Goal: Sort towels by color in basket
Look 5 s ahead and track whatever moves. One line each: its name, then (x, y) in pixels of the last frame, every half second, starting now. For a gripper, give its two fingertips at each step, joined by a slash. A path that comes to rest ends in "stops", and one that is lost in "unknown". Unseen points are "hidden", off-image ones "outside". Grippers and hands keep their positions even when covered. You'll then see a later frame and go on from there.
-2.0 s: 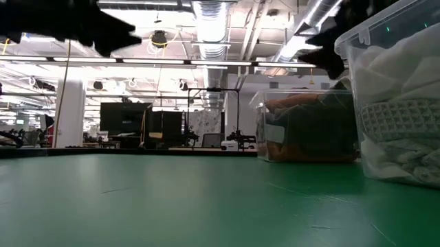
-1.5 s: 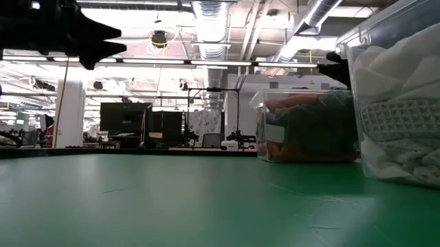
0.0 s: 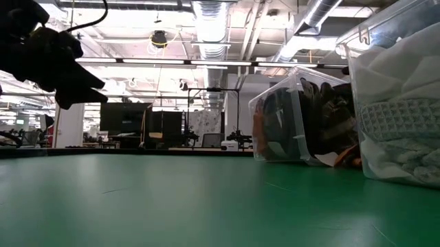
clear bin of dark towels: (309, 118) (309, 118) (309, 118) (309, 118) (309, 118) (309, 118) (309, 116) (314, 106) (319, 104) (319, 124) (319, 125)
robot's left gripper: (105, 99)/(103, 88) (109, 93)/(108, 82) (110, 92)/(110, 81) (110, 91)/(111, 81) (113, 84)/(114, 75) (113, 84)/(114, 75) (112, 86)/(113, 77) (112, 83)/(112, 74) (111, 72)/(110, 62) stops
robot's right gripper: (329, 79)/(323, 96) (328, 78)/(323, 97) (326, 78)/(322, 98) (324, 82)/(322, 101) (329, 49)/(322, 66) (314, 72)/(306, 64) (317, 96)/(308, 89) (314, 79)/(312, 78) (312, 87)/(310, 88) (310, 71)/(306, 73) (327, 52)/(318, 59)

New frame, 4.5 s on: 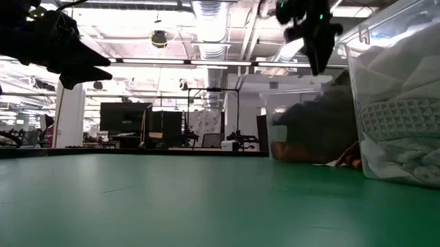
orange towel: (353, 156) (353, 156) (353, 156) (353, 156) (353, 156) (353, 156) (352, 157) (352, 158) (351, 159) (300, 119) (280, 74)
robot's left gripper: (110, 75)/(110, 65) (110, 75)/(109, 63) (110, 74)/(108, 63) (110, 74)/(109, 63) (110, 75)/(108, 62) (111, 73)/(108, 60) (114, 69)/(107, 58) (114, 74)/(105, 63) (111, 72)/(99, 62) (111, 72)/(99, 61) (112, 67)/(102, 52)
robot's right gripper: (312, 74)/(307, 77) (324, 50)/(315, 57) (345, 68)/(335, 71) (361, 99)/(355, 99) (348, 100)/(348, 101) (351, 95)/(369, 99) (343, 134)/(368, 131) (336, 160)/(363, 155) (353, 167)/(355, 167) (263, 68)/(264, 69) outside

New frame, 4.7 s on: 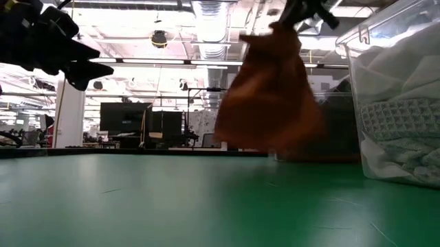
orange towel: (272, 98) (287, 52) (295, 57) (301, 70) (302, 93) (303, 112) (304, 112) (303, 104) stops
robot's left gripper: (111, 70)/(100, 57) (112, 68)/(102, 53) (112, 68)/(102, 53) (112, 70)/(102, 54) (111, 70)/(102, 54) (111, 75)/(102, 59) (107, 84)/(99, 69) (108, 83)/(100, 66) (109, 80)/(101, 64) (115, 44)/(103, 29) (118, 49)/(111, 41)
robot's right gripper: (269, 33)/(270, 33) (287, 1)/(288, 1) (290, 30)/(291, 31) outside (297, 68)/(298, 68) (301, 123)/(302, 123) (291, 113)/(299, 115) (295, 61)/(310, 69) (331, 83)/(348, 81) (309, 55)/(314, 66) (320, 73)/(320, 83)

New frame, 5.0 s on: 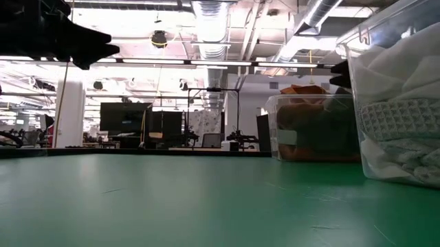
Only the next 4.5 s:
robot's left gripper: (118, 49)/(111, 41) (118, 52)/(114, 45) (118, 55)/(114, 48) (114, 79)/(109, 75) (108, 94)/(102, 93) stops
robot's right gripper: (320, 73)/(320, 83) (327, 76)/(325, 81) (331, 46)/(329, 52) (331, 58)/(328, 63) (333, 77)/(331, 81) (334, 82)/(331, 85) stops

